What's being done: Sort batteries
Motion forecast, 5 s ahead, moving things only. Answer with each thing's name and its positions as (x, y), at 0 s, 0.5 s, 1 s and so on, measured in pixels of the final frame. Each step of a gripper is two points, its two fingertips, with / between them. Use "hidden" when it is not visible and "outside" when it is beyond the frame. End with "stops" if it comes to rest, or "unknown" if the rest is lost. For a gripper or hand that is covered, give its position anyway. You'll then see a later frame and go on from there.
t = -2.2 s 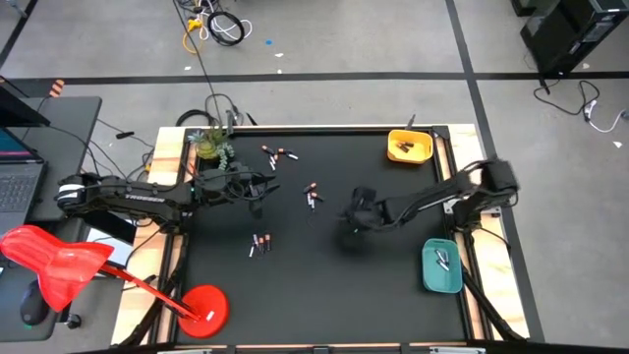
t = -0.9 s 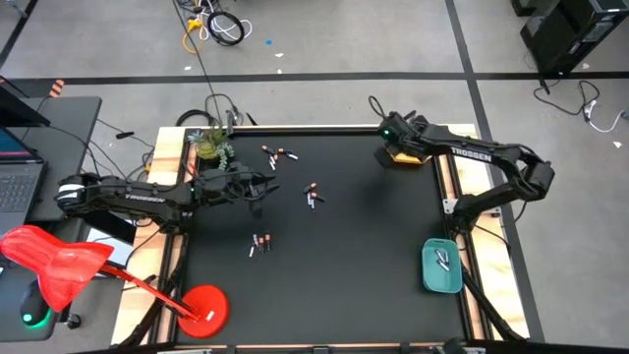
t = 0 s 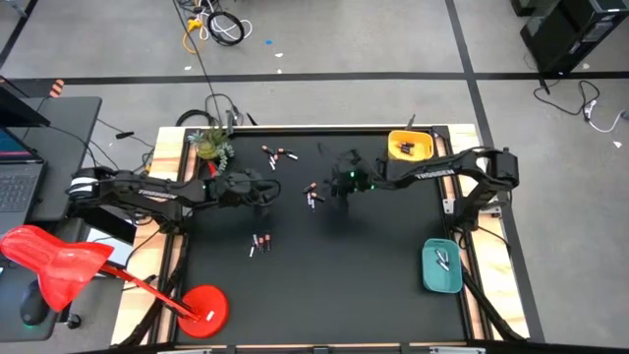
black and copper battery: (317, 198) (317, 198) (319, 197) (322, 197) hidden hidden (402, 149) hidden hidden hidden hidden
right gripper: (324, 182)/(325, 192) (317, 191)/(319, 201) (319, 193)/(320, 202) (326, 187)/(326, 194) (358, 165)/(359, 170) (396, 145)/(400, 149) (382, 145)/(388, 150) (317, 148)/(315, 157) (292, 147)/(291, 156) (286, 148)/(286, 156) (315, 162)/(315, 170)

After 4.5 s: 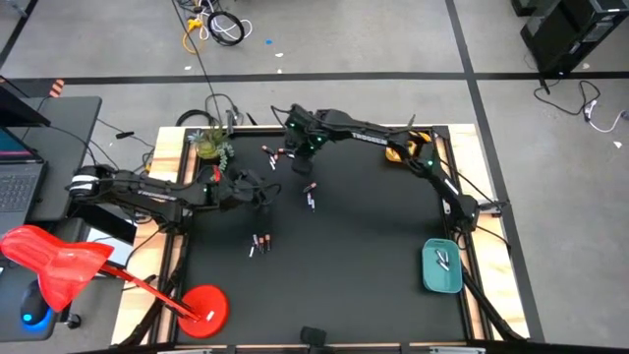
silver battery: (293, 156) (293, 156) (293, 156) hidden hidden hidden hidden hidden hidden (326, 177) (351, 178)
left gripper: (269, 198)/(267, 189) (286, 189)/(286, 181) (295, 179)/(298, 172) (293, 168)/(300, 162) (294, 168)/(302, 163) (294, 167)/(302, 162) (296, 169)/(303, 164) (298, 171)/(303, 167) (298, 172)/(302, 169) (320, 178)/(325, 174) (324, 183)/(331, 175)
right gripper: (286, 148)/(286, 156) (315, 162)/(315, 170) (333, 172)/(332, 179) (334, 175)/(333, 182) (333, 176)/(332, 184) (332, 177)/(331, 185) (331, 178)/(330, 186) (333, 179)/(332, 187) (335, 180)/(334, 188) (342, 179)/(340, 187) (354, 181)/(352, 191)

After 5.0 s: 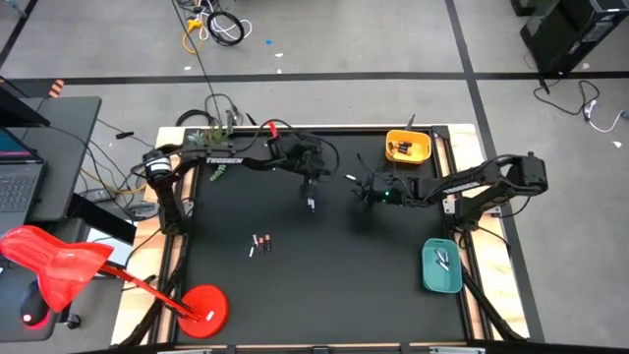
silver battery: (351, 178) (352, 173) (354, 167) (358, 178) hidden hidden hidden hidden (439, 256) stops
left gripper: (324, 183)/(331, 175) (317, 185)/(322, 177) (311, 188)/(313, 179) (307, 188)/(310, 179) (307, 188)/(310, 179) (307, 188)/(310, 179) (307, 188)/(310, 179) (308, 188)/(311, 179) (306, 191)/(309, 182) (302, 195)/(304, 186) (294, 198)/(296, 189)
right gripper: (354, 181)/(352, 191) (354, 172)/(354, 182) (355, 163)/(356, 173) (357, 173)/(361, 181) (359, 184)/(365, 189) (360, 190)/(366, 193) (368, 199)/(373, 201) (411, 233)/(416, 232) (432, 253)/(438, 250) (396, 232)/(404, 230) (335, 190)/(342, 194)

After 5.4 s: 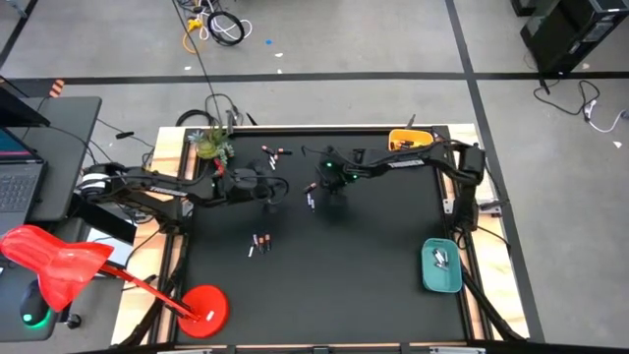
left gripper: (279, 194)/(280, 185) (297, 195)/(301, 188) (311, 196)/(317, 190) (308, 195)/(316, 189) (307, 193)/(315, 188) (307, 192)/(314, 187) (306, 190)/(312, 186) (304, 187)/(309, 183) (300, 184)/(305, 177) (299, 186)/(303, 179) (298, 190)/(302, 183)
right gripper: (320, 184)/(327, 189) (331, 188)/(333, 196) (340, 193)/(339, 202) (344, 196)/(343, 205) stops

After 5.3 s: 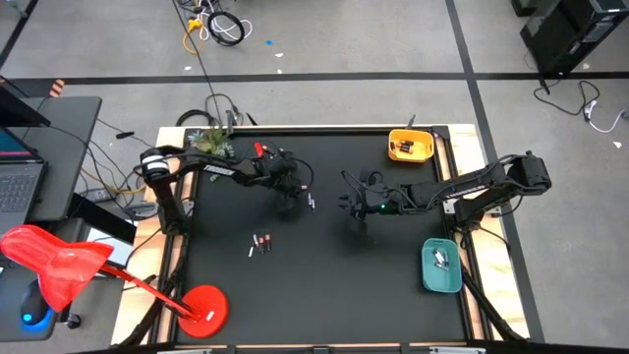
left gripper: (298, 193)/(302, 185) (298, 192)/(302, 184) (300, 194)/(304, 187) (293, 191)/(297, 183) (289, 185)/(293, 178) (287, 181)/(291, 175) (293, 184)/(297, 177) (298, 186)/(301, 179) (297, 186)/(299, 178) (295, 186)/(297, 176) (301, 186)/(302, 178)

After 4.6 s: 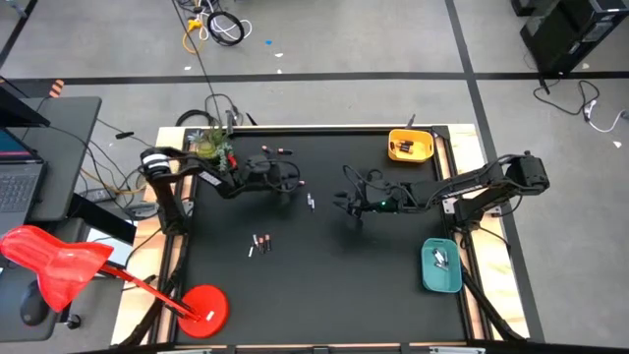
black and copper battery: (298, 184) hidden hidden (303, 182) (328, 166) (354, 152) (369, 141) (368, 147) (361, 166) (362, 175) (365, 176)
left gripper: (296, 186)/(298, 176) (302, 186)/(303, 178) (306, 185)/(306, 180) (306, 184)/(306, 179) (330, 168)/(331, 163) (355, 155)/(356, 150) (371, 143)/(371, 139) (370, 149)/(370, 145) (361, 169)/(364, 164) (361, 178)/(365, 173) (363, 179)/(367, 174)
right gripper: (334, 195)/(333, 203) (335, 195)/(333, 203) (335, 195)/(333, 203) (335, 195)/(333, 203) (351, 181)/(349, 189) (364, 170)/(362, 179) (379, 169)/(374, 177) (389, 163)/(382, 168) (376, 174)/(372, 182) (368, 173)/(363, 181) (363, 170)/(357, 178)

